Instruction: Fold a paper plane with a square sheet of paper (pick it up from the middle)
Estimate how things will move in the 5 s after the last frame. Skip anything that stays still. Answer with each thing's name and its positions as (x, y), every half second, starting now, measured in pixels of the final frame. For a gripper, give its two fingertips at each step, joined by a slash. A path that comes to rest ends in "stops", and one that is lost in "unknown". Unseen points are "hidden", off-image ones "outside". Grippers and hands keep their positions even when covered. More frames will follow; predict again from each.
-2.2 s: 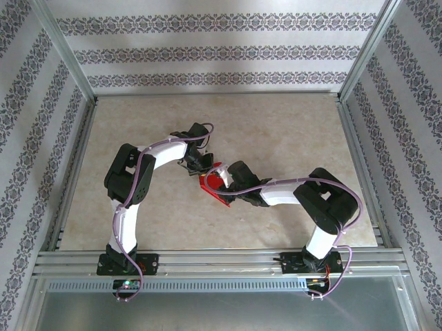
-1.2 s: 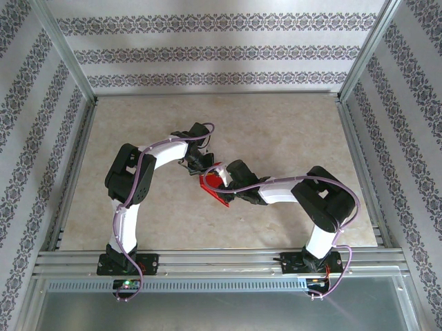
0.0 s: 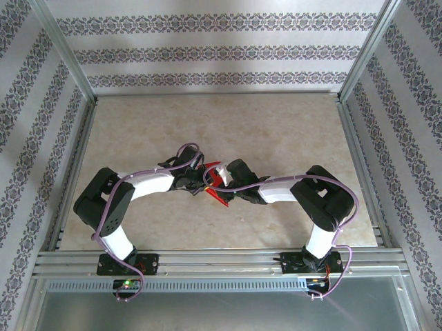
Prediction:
robot's right gripper: (217, 190)/(218, 189) (217, 190)/(218, 189) (216, 189)/(218, 188) (216, 189)/(218, 188) (219, 175)/(229, 172) (218, 187)/(221, 187) (214, 193)/(217, 193) (214, 197)/(217, 197) stops

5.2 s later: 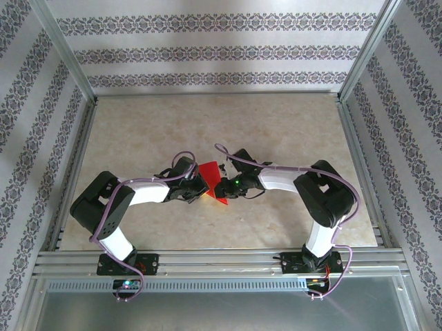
robot's left gripper: (207, 190)/(207, 190) (207, 190)/(207, 190) (207, 190)/(207, 190) (209, 187)/(211, 186) (216, 192)/(217, 192) (208, 192)/(209, 192) (189, 186)/(190, 186) (207, 177)/(207, 177) (210, 183)/(210, 183) stops

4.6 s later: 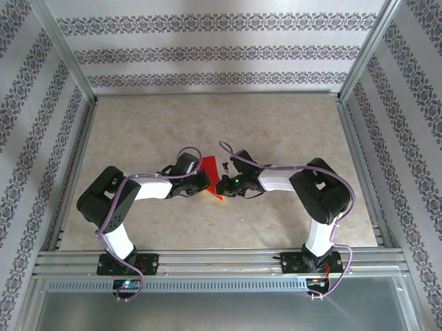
robot's left gripper: (209, 184)/(209, 183) (209, 184)/(209, 184) (211, 179)/(213, 179) (189, 167)/(194, 163) (191, 180)/(196, 175) (195, 182)/(200, 177) (197, 182)/(201, 178) (199, 180)/(202, 177) (202, 178)/(203, 177) stops
robot's right gripper: (216, 193)/(216, 193) (221, 198)/(221, 198) (226, 188)/(230, 188) (217, 181)/(221, 181) (216, 184)/(218, 184) (216, 185)/(219, 186) (216, 185)/(219, 185) (216, 185)/(219, 185) (216, 178)/(223, 178) (215, 188)/(222, 185) (214, 189)/(220, 186)

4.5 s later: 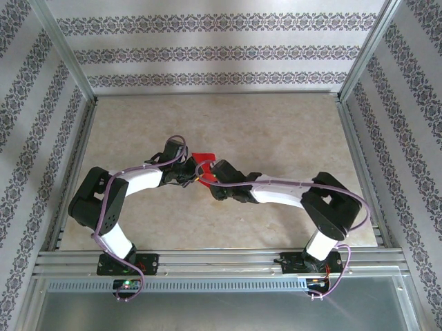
robot's left gripper: (202, 174)/(203, 174) (201, 175)/(201, 175) (201, 174)/(202, 174) (201, 175)/(201, 175) (201, 175)/(201, 175) (201, 175)/(201, 175) (201, 173)/(202, 173) (201, 173)/(202, 172) (194, 175)/(198, 171) (183, 164)/(188, 158) (193, 175)/(196, 172)
robot's right gripper: (215, 188)/(222, 185) (214, 189)/(220, 186) (214, 189)/(220, 186) (213, 189)/(221, 186) (214, 189)/(220, 186) (214, 188)/(219, 184) (214, 186)/(220, 182) (214, 185)/(217, 183) (212, 186)/(213, 185) stops

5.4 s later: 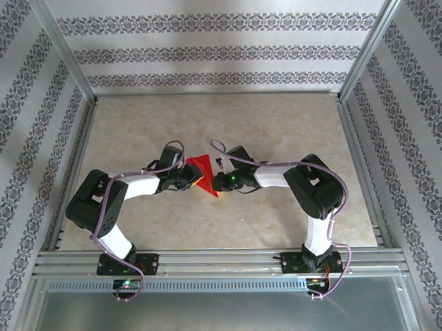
robot's left gripper: (199, 179)/(202, 176) (199, 181)/(204, 177) (200, 175)/(205, 171) (199, 180)/(205, 174) (200, 179)/(206, 174) (199, 179)/(206, 173) (200, 180)/(207, 174) (200, 180)/(207, 174) (200, 180)/(208, 173) (200, 179)/(209, 173) (200, 170)/(208, 164)

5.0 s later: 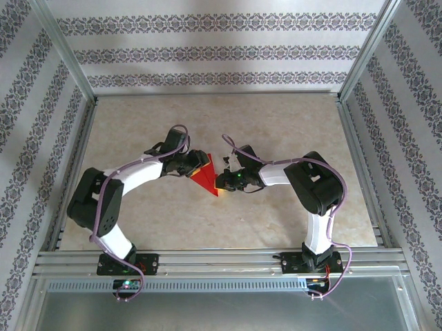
robot's left gripper: (200, 169)/(208, 163) (209, 169)/(213, 167) (211, 171)/(212, 169) stops

